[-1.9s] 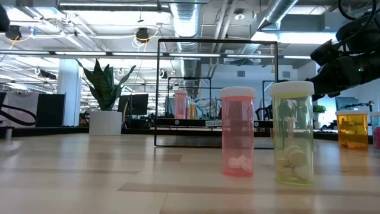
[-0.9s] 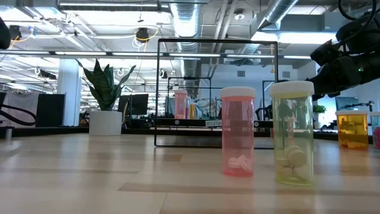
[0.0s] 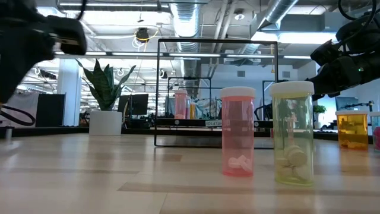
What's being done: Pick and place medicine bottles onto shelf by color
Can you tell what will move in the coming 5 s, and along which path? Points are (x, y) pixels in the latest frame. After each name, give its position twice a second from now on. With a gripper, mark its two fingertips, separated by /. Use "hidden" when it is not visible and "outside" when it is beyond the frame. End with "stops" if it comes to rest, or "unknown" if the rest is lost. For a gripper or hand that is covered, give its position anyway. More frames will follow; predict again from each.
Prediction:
orange pill bottle with white cap: hidden (44, 103) (88, 93) (130, 81) (167, 68) (197, 70) (208, 75) (212, 80) (210, 83) (207, 86) (207, 94)
robot's left gripper: outside (28, 100)/(59, 101) (79, 94)/(101, 92) (121, 81)/(137, 77) (160, 67)/(171, 62) (191, 69)/(202, 64) (203, 77)/(214, 73) (206, 80)/(217, 75) (201, 85)/(213, 79) (200, 85)/(212, 80) (201, 95)/(214, 90)

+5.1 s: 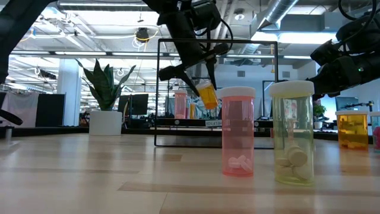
orange pill bottle with white cap: (207, 95) (207, 95) (206, 96) (206, 97) (206, 101) (207, 104) stops
robot's left gripper: (201, 95)/(213, 90) (200, 96)/(213, 91) (199, 96)/(212, 91) (199, 97)/(213, 92) (199, 105)/(214, 99) (197, 105)/(215, 99) (200, 101)/(217, 95) (197, 102)/(219, 94) (183, 74)/(205, 68) (116, 41)/(129, 38) (117, 58)/(123, 53)

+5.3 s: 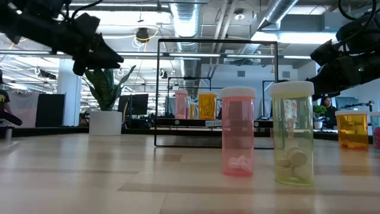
robot's left gripper: (120, 65)/(123, 60) (116, 67)/(116, 63) (113, 76)/(112, 71) (111, 83)/(112, 78) (93, 108)/(95, 105) (84, 117)/(85, 115) (89, 104)/(90, 101) (93, 86)/(94, 81) (93, 83)/(94, 78) stops
robot's right gripper: (292, 93)/(285, 99) (292, 93)/(285, 99) (292, 93)/(285, 99) (292, 93)/(285, 99) (292, 93)/(285, 99) (292, 93)/(285, 99) (292, 93)/(285, 98) (292, 93)/(285, 98) (292, 93)/(285, 98) (292, 93)/(285, 98) (287, 80)/(282, 91)

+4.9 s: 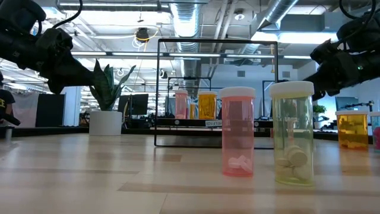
robot's right gripper: (290, 87)/(283, 96) (283, 46)/(277, 66) (284, 31)/(277, 61) (283, 19)/(278, 48) (256, 25)/(258, 52) (233, 42)/(249, 67) (232, 49)/(256, 73) (232, 75)/(264, 89) (219, 78)/(243, 87) (209, 87)/(227, 93) (200, 83)/(217, 91)

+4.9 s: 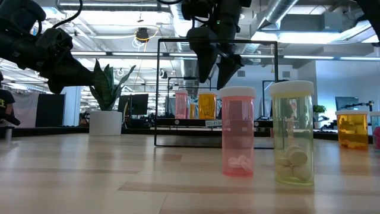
robot's right gripper: (202, 83)/(219, 91) (198, 95)/(215, 101) (196, 95)/(212, 101) (196, 103)/(211, 108) (197, 105)/(211, 108) (198, 105)/(210, 108) (200, 106)/(212, 109) (205, 108)/(215, 110) (204, 103)/(212, 105) stops

